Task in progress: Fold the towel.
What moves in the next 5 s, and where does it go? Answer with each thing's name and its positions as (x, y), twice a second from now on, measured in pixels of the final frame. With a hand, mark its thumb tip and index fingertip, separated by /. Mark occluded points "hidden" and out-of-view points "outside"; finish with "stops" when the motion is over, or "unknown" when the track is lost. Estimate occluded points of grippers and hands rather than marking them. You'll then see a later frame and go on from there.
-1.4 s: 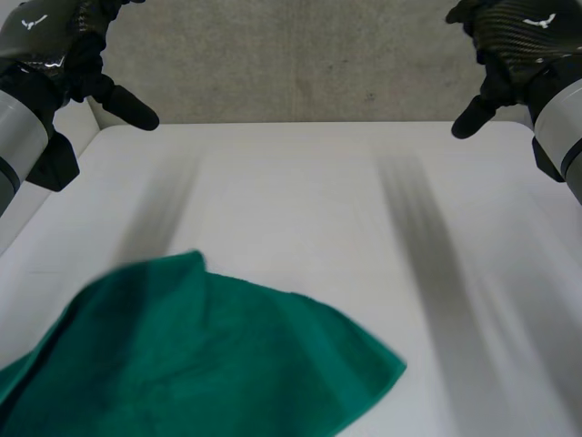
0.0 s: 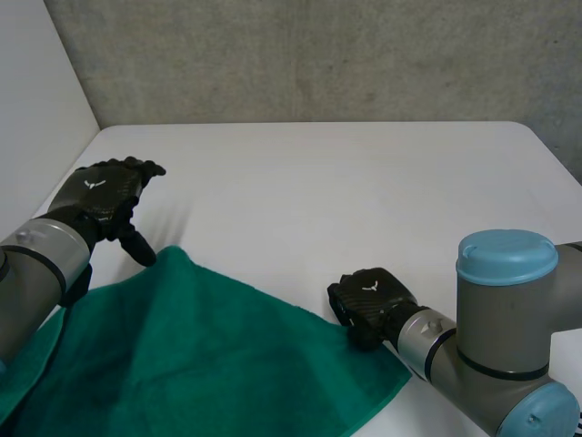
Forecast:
green towel: (189, 364) (189, 364) (189, 364) (189, 364) (180, 362) (217, 300) (267, 248) (298, 214) (270, 241) (264, 253) (286, 161)
left robot hand: (150, 261)/(164, 171) (149, 267)/(163, 179) (133, 284)/(146, 199) (106, 308)/(119, 227) (103, 311)/(117, 229) (121, 300)/(135, 221) (146, 282)/(157, 227) (155, 221)/(158, 193) (181, 181)/(186, 158) (204, 178)/(213, 151) (182, 98)/(189, 67)
right robot hand: (356, 342)/(344, 322) (348, 342)/(334, 321) (347, 274)/(334, 254) (341, 249)/(325, 213) (313, 308)/(298, 277) (305, 174)/(296, 157) (338, 85)/(331, 67) (399, 86)/(394, 68) (401, 195)/(366, 140) (333, 228)/(299, 168) (360, 92)/(342, 62)

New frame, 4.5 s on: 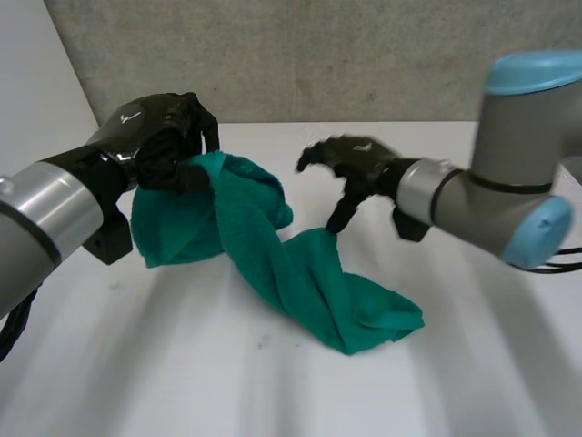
green towel: (264, 253) (286, 161) (291, 178) (291, 246) (284, 273) (283, 276) (284, 279) (290, 249) (302, 196) (308, 178) (305, 213)
left robot hand: (204, 178)/(213, 151) (182, 98)/(189, 67) (182, 141)/(193, 105) (185, 197)/(196, 122) (165, 212)/(172, 122) (190, 266)/(214, 185) (206, 285)/(234, 235) (192, 259)/(210, 224) (178, 236)/(193, 201) (166, 233)/(178, 197) (158, 257)/(168, 222)
right robot hand: (333, 228)/(299, 168) (360, 92)/(342, 62) (350, 110)/(337, 87) (343, 175)/(327, 158) (301, 251)/(268, 196) (330, 279)/(294, 209) (346, 261)/(320, 205) (345, 236)/(326, 192) (366, 209)/(352, 181) (396, 217)/(382, 189) (442, 276)/(418, 226)

